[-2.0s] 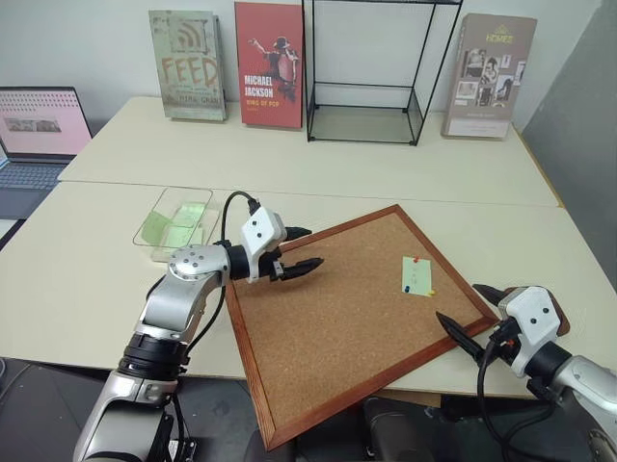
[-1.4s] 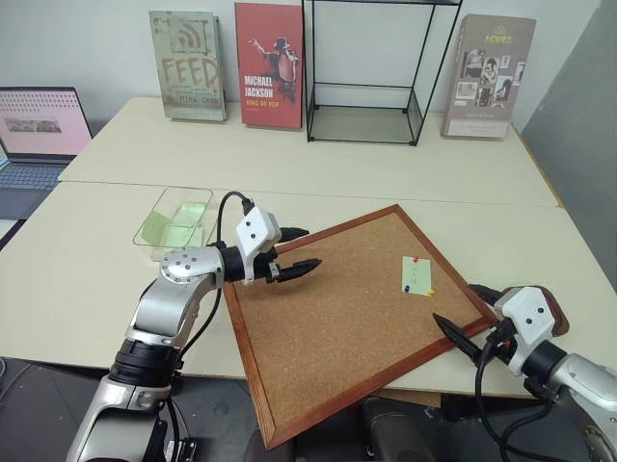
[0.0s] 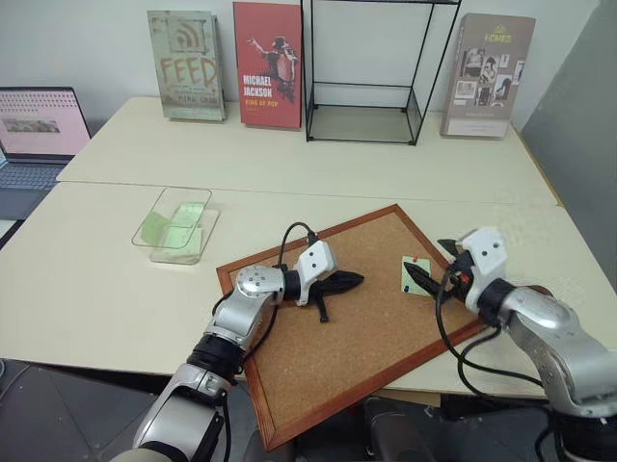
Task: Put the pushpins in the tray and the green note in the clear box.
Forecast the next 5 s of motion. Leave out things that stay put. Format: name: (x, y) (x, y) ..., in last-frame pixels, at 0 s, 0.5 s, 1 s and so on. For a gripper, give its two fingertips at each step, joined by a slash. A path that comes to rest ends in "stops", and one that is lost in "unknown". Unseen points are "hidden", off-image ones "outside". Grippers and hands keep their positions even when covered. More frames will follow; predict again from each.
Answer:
red pushpin: (415, 259) (415, 259) (415, 259) (433, 265) (482, 281) (528, 300) (529, 303) hidden (529, 303) stops
right gripper: (403, 262)/(438, 241) (407, 264)/(432, 249) (410, 259)/(421, 252) (430, 264)/(434, 261) (480, 282)/(484, 279) (526, 300)/(530, 296) (518, 307)/(530, 294) (490, 285)/(513, 273) (433, 291)/(454, 280) (422, 295)/(442, 283) (423, 290)/(433, 285)

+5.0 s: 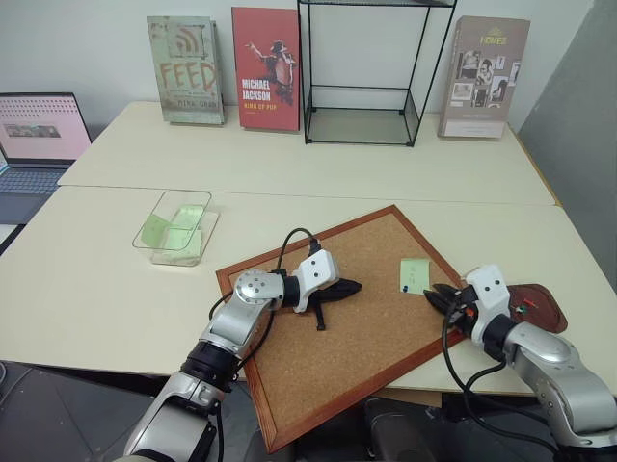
yellow pushpin: (429, 291) (430, 291) hidden hidden (538, 310) hidden (531, 308) (531, 308) (531, 308) hidden hidden
blue pushpin: (405, 288) (408, 290) (406, 289) (405, 288) (405, 288) (405, 288) (405, 288) (405, 288) hidden hidden (403, 253)
green note: (415, 275) (417, 276) (416, 276) (415, 275) (415, 276) (415, 276) (415, 276) (415, 276) (415, 276) (414, 251) (414, 239)
left gripper: (361, 284)/(362, 287) (362, 284)/(364, 287) (361, 284)/(363, 287) (361, 284)/(362, 287) (362, 284)/(363, 287) (362, 284)/(364, 287) (362, 284)/(364, 287) (362, 284)/(363, 287) (362, 284)/(363, 287) (362, 277)/(363, 279) (362, 231)/(373, 242)
right gripper: (423, 290)/(433, 285) (428, 290)/(432, 287) (499, 295)/(502, 292) (543, 305)/(550, 301) (516, 307)/(540, 300) (481, 287)/(506, 274) (406, 288)/(426, 274) (401, 286)/(412, 278) (401, 285)/(405, 282) (400, 262)/(403, 259) (401, 254)/(403, 250)

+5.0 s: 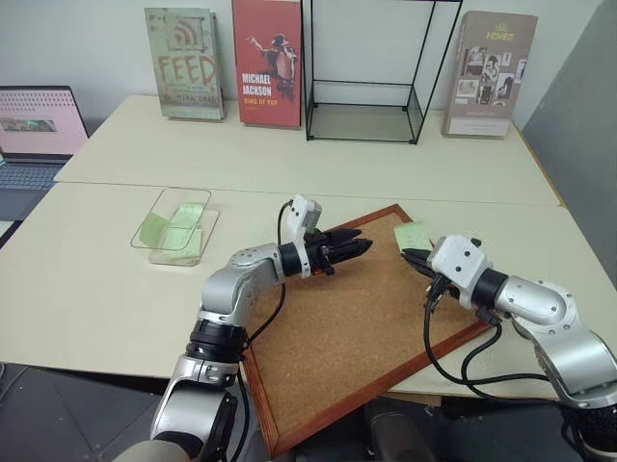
blue pushpin: (403, 253) (401, 244) (391, 243) hidden hidden hidden hidden hidden hidden hidden hidden
green note: (414, 239) (396, 229) (394, 265) (384, 247) (380, 234) (375, 235) (357, 235) (357, 240) (363, 250) (361, 251) (355, 240)
left gripper: (362, 231)/(373, 242) (372, 222)/(393, 232) (379, 217)/(400, 222) (371, 221)/(391, 229) (374, 227)/(392, 236) (380, 235)/(385, 237) (362, 238)/(366, 240) (362, 244)/(365, 246) (368, 254)/(371, 256) (366, 255)/(370, 257) (359, 243)/(363, 245)
right gripper: (401, 254)/(403, 250) (398, 245)/(400, 241) (389, 244)/(390, 240) (386, 228)/(388, 224) (383, 214)/(386, 210) (383, 210)/(386, 207) (383, 209)/(386, 204) (453, 250)/(456, 245) (526, 316)/(529, 312) (531, 320)/(537, 315) (506, 304)/(539, 288)

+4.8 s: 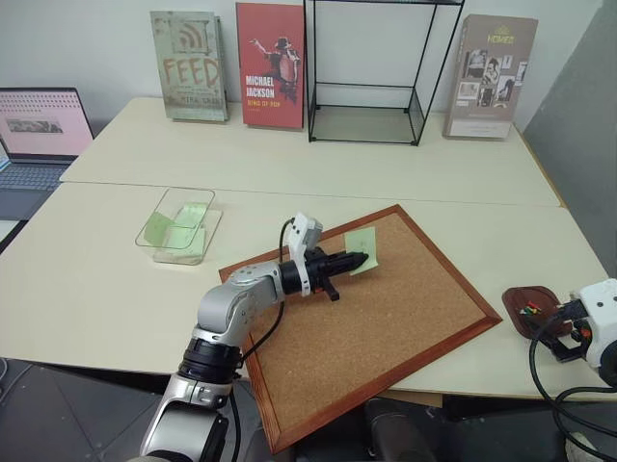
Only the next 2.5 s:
green note: (361, 251) (346, 223) (255, 198) (181, 198) (177, 223) (183, 226)
left gripper: (365, 254)/(369, 256) (350, 227)/(354, 229) (257, 202)/(261, 203) (181, 201)/(185, 203) (150, 208)/(182, 208) (166, 188)/(212, 187)
right gripper: (524, 320)/(555, 307) (478, 282)/(515, 258) (393, 264)/(419, 227) (335, 264)/(349, 219) (325, 268)/(336, 221) (326, 257)/(340, 210)

